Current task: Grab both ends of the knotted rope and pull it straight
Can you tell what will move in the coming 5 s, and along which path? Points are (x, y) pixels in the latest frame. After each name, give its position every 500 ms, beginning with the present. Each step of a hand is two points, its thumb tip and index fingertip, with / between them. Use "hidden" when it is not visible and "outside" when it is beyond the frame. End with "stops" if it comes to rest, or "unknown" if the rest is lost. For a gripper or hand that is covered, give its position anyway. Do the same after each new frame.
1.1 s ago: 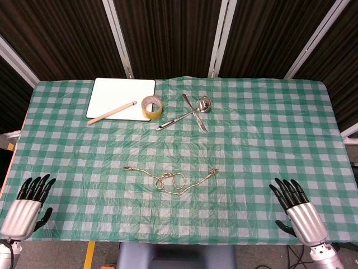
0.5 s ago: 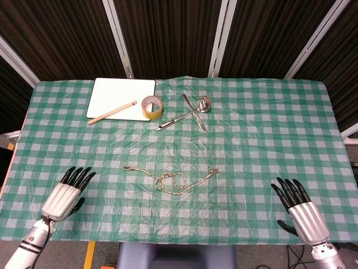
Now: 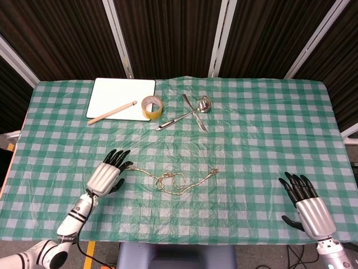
beige twisted rope: (172, 180) (172, 180) (172, 181) (171, 181) (169, 182) (167, 182) (166, 182) (165, 182) (163, 181) (165, 177) (174, 171)
left robot hand: (123, 179)/(133, 164) (133, 172)/(139, 164) (133, 170)/(136, 166) (129, 172)/(130, 170) (123, 177)/(125, 175) (118, 180)/(119, 177) (116, 179)/(117, 176) (114, 178)/(115, 176) (113, 177)/(114, 175) (105, 175)/(106, 173) (91, 173)/(92, 170)
right robot hand: (282, 216)/(280, 179) (285, 216)/(282, 178) (285, 215)/(283, 177) (281, 215)/(277, 177) (260, 205)/(250, 173) (225, 183)/(212, 168) (210, 178)/(201, 166) (208, 177)/(201, 168) (210, 176)/(205, 169) (224, 172)/(221, 167) (256, 165)/(254, 162)

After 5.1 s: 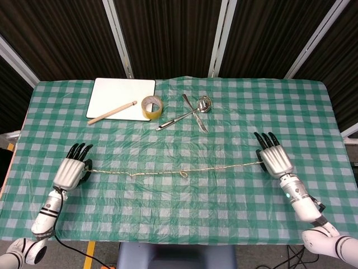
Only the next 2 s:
beige twisted rope: (176, 170) (184, 168) (189, 170) (189, 173) (189, 176)
left robot hand: (88, 172)/(89, 170) (87, 171)/(88, 169) (88, 172)/(89, 169) (91, 173)/(93, 162) (91, 173)/(96, 149)
right robot hand: (262, 164)/(260, 161) (280, 167)/(278, 164) (288, 170)/(287, 167) (289, 174)/(285, 160) (290, 178)/(284, 147)

